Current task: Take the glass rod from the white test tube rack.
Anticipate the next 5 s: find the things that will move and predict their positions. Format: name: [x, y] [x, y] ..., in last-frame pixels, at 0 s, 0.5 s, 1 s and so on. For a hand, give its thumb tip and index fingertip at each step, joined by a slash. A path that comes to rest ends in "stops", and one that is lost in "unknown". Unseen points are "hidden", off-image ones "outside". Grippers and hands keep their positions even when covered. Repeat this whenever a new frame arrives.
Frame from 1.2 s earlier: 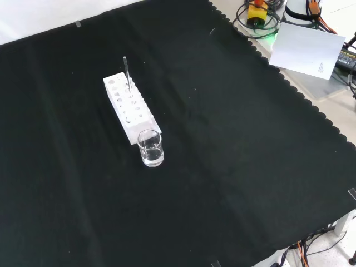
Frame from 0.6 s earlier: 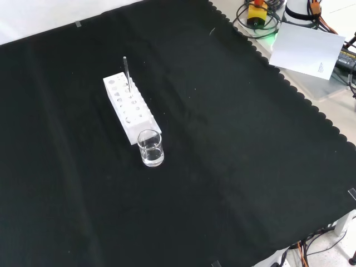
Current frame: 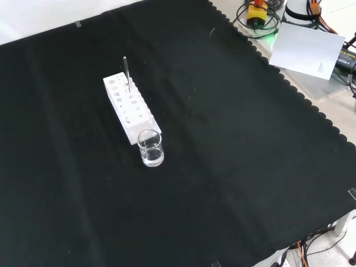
white robot hand: outside outside [152, 23]/[106, 9] [140, 33]/[95, 21] [121, 50]/[78, 42] [125, 49]/[83, 42] [129, 52]/[89, 46] [131, 60]/[98, 58] [132, 65]/[102, 63] [132, 67]/[106, 66] [131, 68]/[113, 68]

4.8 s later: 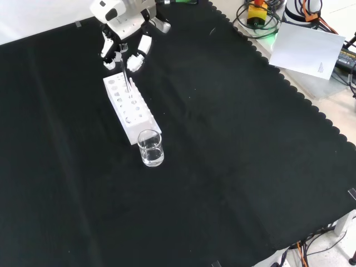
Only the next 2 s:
glass rod: [126, 81] [127, 81] [126, 81] [124, 75] [124, 70]
white robot hand: [132, 68]/[111, 67] [130, 67]/[117, 68] [128, 67]/[120, 67] [126, 58]/[116, 59] [127, 51]/[116, 52]

